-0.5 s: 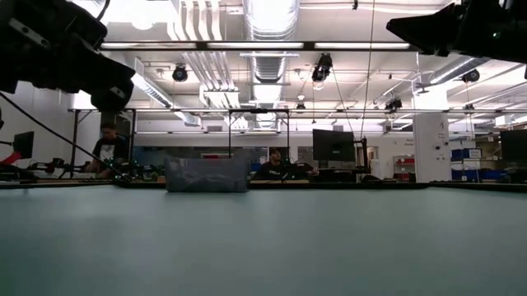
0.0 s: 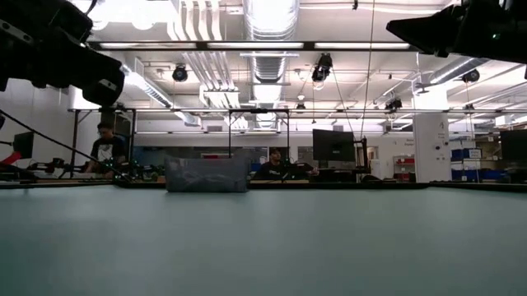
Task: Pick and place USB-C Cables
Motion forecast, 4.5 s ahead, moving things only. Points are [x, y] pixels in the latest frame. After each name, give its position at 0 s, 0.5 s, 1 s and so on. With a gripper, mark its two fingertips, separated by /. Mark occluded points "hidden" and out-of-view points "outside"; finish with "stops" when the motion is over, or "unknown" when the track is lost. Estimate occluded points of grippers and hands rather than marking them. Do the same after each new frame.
robot's left gripper: [117, 64]/[117, 64] [105, 57]/[105, 57] [104, 61]/[104, 61] [105, 62]/[105, 62] stops
robot's right gripper: [387, 27]/[385, 28] [391, 25]/[390, 26] [408, 26]/[406, 27] [411, 40]/[409, 41] [410, 46]/[408, 47] [406, 55]/[404, 57] stops

